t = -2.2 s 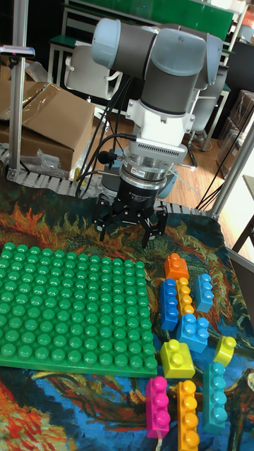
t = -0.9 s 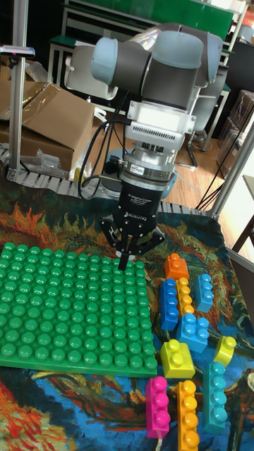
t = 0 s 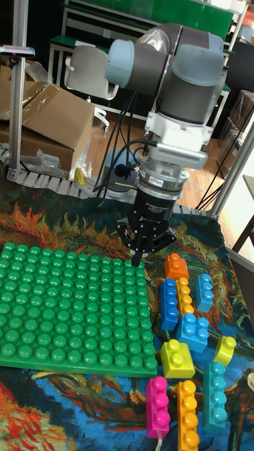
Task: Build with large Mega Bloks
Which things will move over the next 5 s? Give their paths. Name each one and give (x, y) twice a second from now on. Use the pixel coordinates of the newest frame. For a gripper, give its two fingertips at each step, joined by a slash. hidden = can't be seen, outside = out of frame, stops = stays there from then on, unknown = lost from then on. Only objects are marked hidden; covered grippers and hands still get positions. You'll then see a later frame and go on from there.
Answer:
black two-finger gripper: (134, 265)/(137, 266) (138, 266)/(142, 267) (144, 267)/(147, 268) (153, 270)/(157, 271) (161, 275)/(168, 276) (162, 278)/(177, 280) (162, 281)/(185, 283) (159, 282)/(186, 285) (156, 283)/(188, 287) stops

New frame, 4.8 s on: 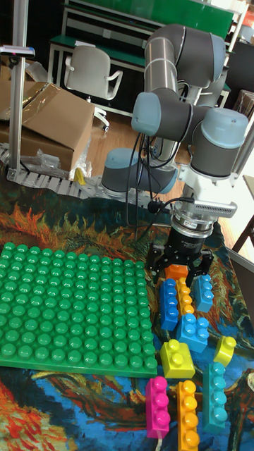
dark blue four-stud block: (169, 304) (169, 304) (169, 304) (169, 304) (169, 304) (169, 304) (169, 305) (169, 305) (170, 302) (173, 293) (166, 289)
black two-finger gripper: (155, 283)/(188, 287) (159, 285)/(191, 289) (159, 287)/(190, 291) (158, 288)/(188, 292) (157, 290)/(187, 294) (155, 293)/(184, 297) (154, 295)/(181, 299) (160, 298)/(178, 301) (165, 297)/(178, 298) (168, 289)/(181, 290) (161, 284)/(173, 286)

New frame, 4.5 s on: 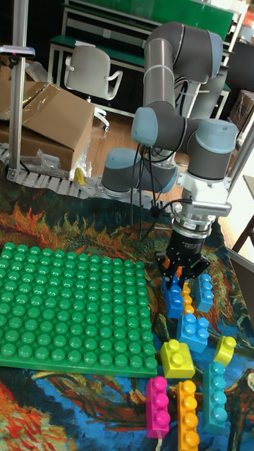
dark blue four-stud block: (173, 293) (166, 289) (158, 284) (151, 280) (136, 282) (122, 282) (108, 281) (94, 280) (90, 285) (84, 291) (84, 294)
black two-finger gripper: (168, 289)/(181, 290) (161, 284)/(173, 286) (154, 280)/(166, 282) (146, 276)/(159, 277) (132, 277)/(145, 278) (117, 276)/(130, 278) (103, 275)/(116, 277) (88, 274)/(102, 277) (84, 279)/(98, 281) (79, 285)/(93, 287) (79, 288)/(93, 290)

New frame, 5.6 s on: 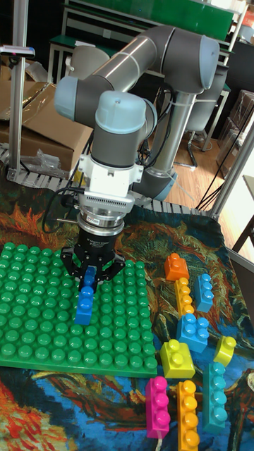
dark blue four-stud block: (86, 297) (83, 299) (80, 303) (79, 308) (79, 312) (79, 314) (79, 315) (79, 317) (79, 319) (79, 320) (79, 322)
black two-finger gripper: (80, 291)/(94, 293) (77, 293)/(91, 295) (75, 297)/(89, 298) (74, 302)/(88, 303) (73, 306)/(87, 308) (73, 308)/(88, 310) (73, 309)/(88, 311) (73, 311)/(88, 312) (73, 312)/(88, 314) (73, 314)/(88, 316) (73, 316)/(88, 317)

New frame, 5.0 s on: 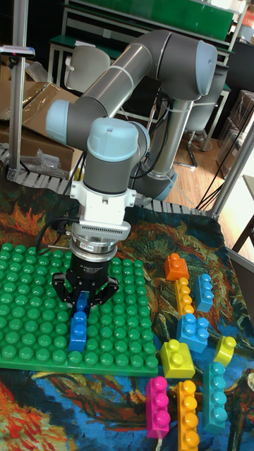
black two-finger gripper: (73, 316)/(88, 317) (70, 316)/(88, 317) (67, 317)/(89, 317) (70, 315)/(87, 315) (79, 312)/(83, 312) (80, 318)/(84, 318) (80, 318)/(84, 318) (79, 314)/(83, 315) (78, 308)/(82, 308) (80, 306)/(84, 306) (89, 306)/(93, 307)

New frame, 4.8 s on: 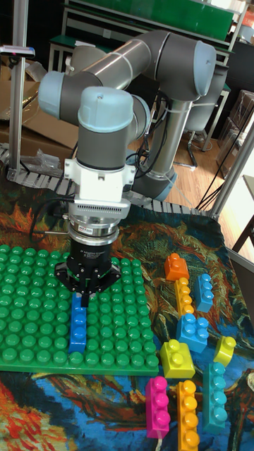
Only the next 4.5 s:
black two-finger gripper: (83, 306)/(87, 307) (99, 306)/(103, 307) (117, 310)/(121, 311) (137, 317)/(141, 318) (157, 324)/(161, 325) (169, 329)/(178, 330) (177, 332)/(195, 334) (185, 336)/(210, 338) (193, 343)/(220, 346) (200, 349)/(231, 353)

